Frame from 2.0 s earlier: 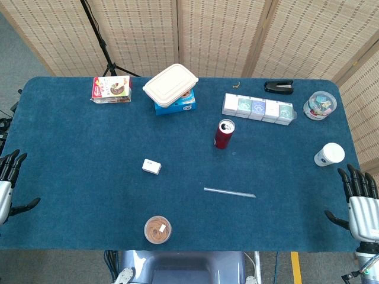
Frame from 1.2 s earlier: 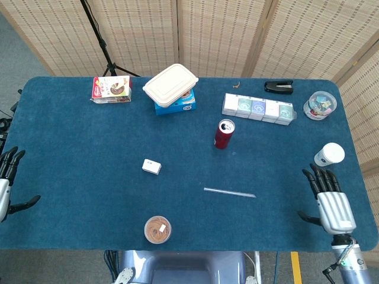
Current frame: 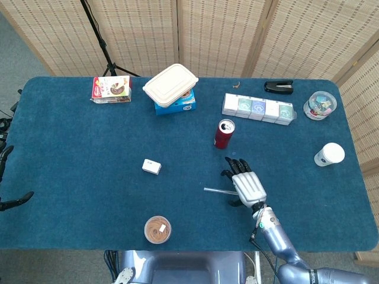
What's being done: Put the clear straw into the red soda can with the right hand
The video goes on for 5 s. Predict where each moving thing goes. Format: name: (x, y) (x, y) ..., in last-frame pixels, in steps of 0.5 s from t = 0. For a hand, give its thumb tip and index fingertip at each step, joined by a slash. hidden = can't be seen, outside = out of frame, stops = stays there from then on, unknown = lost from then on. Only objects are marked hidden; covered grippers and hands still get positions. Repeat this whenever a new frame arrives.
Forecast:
clear straw: (230, 192) (230, 192) (230, 192) (230, 192) (230, 192) (230, 191) (230, 191) (230, 188) (229, 188) (235, 168) (232, 142)
left robot hand: (33, 192)/(13, 146) (34, 192)/(14, 146) (33, 192)/(13, 145) (32, 192)/(12, 145) (32, 191)/(11, 145) (32, 191)/(12, 145) (32, 191)/(12, 145) (33, 192)/(13, 145) (36, 193)/(18, 147) (39, 193)/(23, 148) (40, 190)/(25, 147)
right robot hand: (229, 203)/(221, 174) (218, 195)/(213, 177) (215, 195)/(212, 180) (214, 194)/(212, 181) (215, 193)/(213, 184) (216, 191)/(215, 187) (216, 192)/(215, 188) (216, 192)/(215, 188) (217, 192)/(216, 187) (224, 172)/(222, 167) (223, 144)/(222, 139)

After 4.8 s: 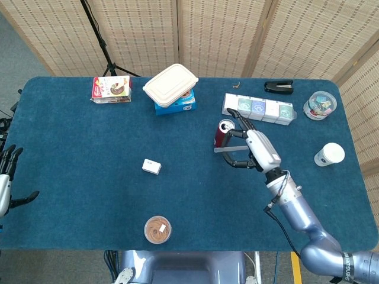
clear straw: (235, 149) (227, 128) (221, 111) (218, 108) (215, 109) (214, 111) (217, 111) (219, 111) (222, 110) stops
left robot hand: (39, 192)/(23, 149) (44, 186)/(29, 145) (48, 182)/(34, 142) stops
right robot hand: (224, 152)/(223, 147) (219, 128)/(219, 123) (216, 108)/(216, 101) (216, 102)/(219, 94) (213, 103)/(215, 96) (212, 104)/(214, 98) (214, 105)/(217, 98) (217, 104)/(220, 97) (219, 103)/(223, 97) stops

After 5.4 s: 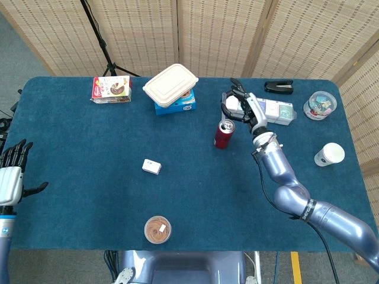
clear straw: (223, 112) (224, 113) (224, 115) (224, 118) (224, 123) (224, 125) (224, 127) (223, 128) (222, 130) stops
right robot hand: (222, 104)/(226, 98) (222, 106)/(225, 100) (222, 109)/(225, 103) (223, 112)/(224, 108) (225, 117)/(225, 113) (225, 120)/(225, 116) (225, 121)/(224, 118) (225, 122)/(223, 116) (225, 122)/(223, 110) (231, 126)/(232, 101) (239, 133)/(243, 95)

